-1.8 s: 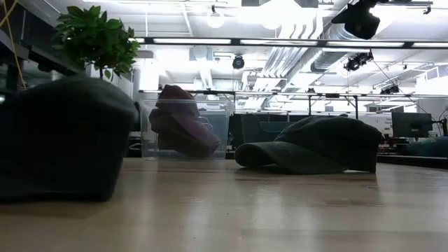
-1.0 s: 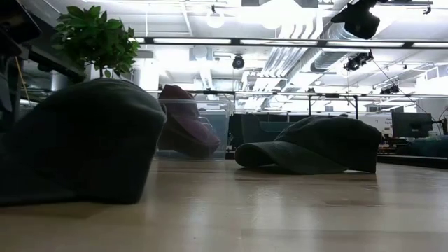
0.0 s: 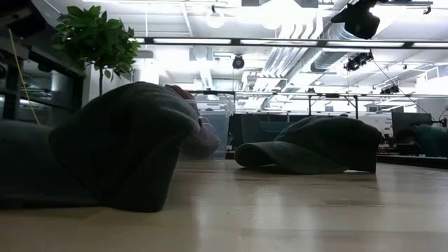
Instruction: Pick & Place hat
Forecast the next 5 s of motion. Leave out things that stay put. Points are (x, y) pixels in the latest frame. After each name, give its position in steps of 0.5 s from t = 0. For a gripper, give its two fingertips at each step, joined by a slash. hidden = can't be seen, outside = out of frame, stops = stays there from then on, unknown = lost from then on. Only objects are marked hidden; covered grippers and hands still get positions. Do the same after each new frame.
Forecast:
dark grey baseball cap: (102, 150) (109, 148) (111, 130) (140, 100) (186, 62) (232, 24) (251, 4) (249, 2) (243, 2) (238, 1) (234, 1)
robot's left gripper: outside (17, 97)/(17, 97) (66, 53)/(66, 53) (109, 37)/(109, 37) (152, 4)/(152, 4) outside outside outside stops
robot's right gripper: outside/(332, 18) outside/(333, 16) outside/(337, 14) outside/(337, 13) (339, 0)/(338, 24) outside/(322, 9) outside outside outside outside outside

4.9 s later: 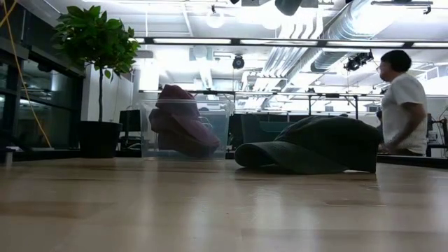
dark grey baseball cap: (234, 1) hidden hidden (253, 6) (270, 13) (277, 46) (281, 63) (280, 81) (280, 101) (286, 110) (286, 116)
robot's left gripper: outside outside outside outside outside outside (154, 22)/(169, 0) (156, 28)/(171, 9) (157, 25)/(172, 5) (161, 21)/outside (163, 19)/outside
robot's right gripper: outside outside outside outside outside (272, 8)/(272, 8) (276, 33)/(276, 33) (273, 53)/(273, 53) (268, 71)/(268, 71) (273, 78)/(273, 78) (270, 90)/(270, 90)

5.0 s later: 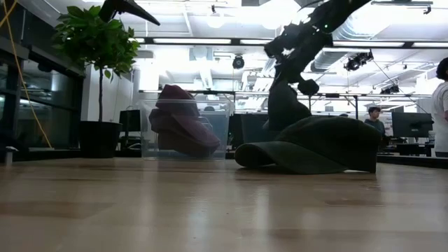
dark grey baseball cap: (286, 116) (288, 121) (290, 125) (291, 128) (292, 128) (293, 129) (295, 130) (296, 131) stops
robot's right gripper: (270, 90)/(270, 90) (271, 100)/(271, 100) (275, 102)/(278, 105) (277, 97)/(285, 104) (292, 82)/(295, 86) (293, 75)/(293, 75) (299, 103)/(299, 103) (302, 124)/(302, 124) (311, 123)/(311, 123) (286, 90)/(286, 90) (283, 113)/(283, 113)

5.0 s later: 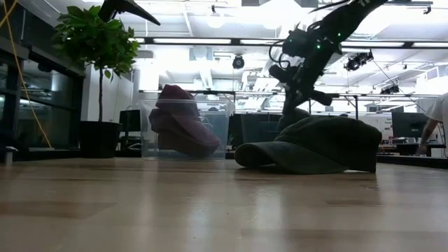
robot's left gripper: (163, 19)/outside (163, 19)/outside (162, 21)/outside (178, 30)/(194, 5) (203, 55)/(222, 32) (243, 102)/(261, 76) (260, 139)/(276, 112) (258, 141)/(275, 118) (266, 162)/(283, 141) (279, 150)/(283, 144) (296, 121)/(296, 121)
robot's right gripper: (283, 113)/(283, 113) (295, 117)/(295, 117) (295, 84)/(295, 84) (331, 66)/(331, 66) (359, 52)/(359, 52) (374, 35)/(374, 35) (379, 32)/(379, 32) (380, 31)/(380, 31) (379, 31)/(379, 31) (379, 31)/(379, 31) (381, 28)/(381, 28)

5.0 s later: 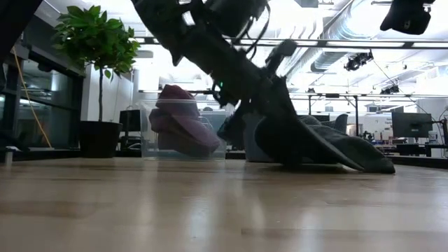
dark green baseball cap: (321, 146) (317, 115) (311, 98) (307, 76) (305, 31) (293, 28) (282, 24) (284, 24) (284, 21) (290, 19) (295, 16)
robot's left gripper: (296, 121)/(296, 121) (288, 72)/(288, 72) (283, 46)/(283, 46) (270, 10)/(270, 10) outside outside outside outside outside outside outside
robot's right gripper: (381, 28)/(381, 28) (381, 27)/(381, 27) (377, 24)/(377, 24) (368, 7)/(366, 17) outside/(341, 19) outside/(313, 20) (301, 3)/(303, 26) (302, 7)/(305, 34) outside/(289, 15) outside outside

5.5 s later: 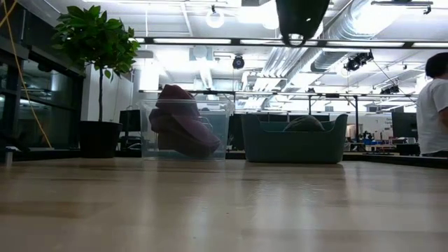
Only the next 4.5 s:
dark green baseball cap: (301, 14) (294, 11) (287, 7) (281, 5) hidden hidden hidden hidden hidden hidden

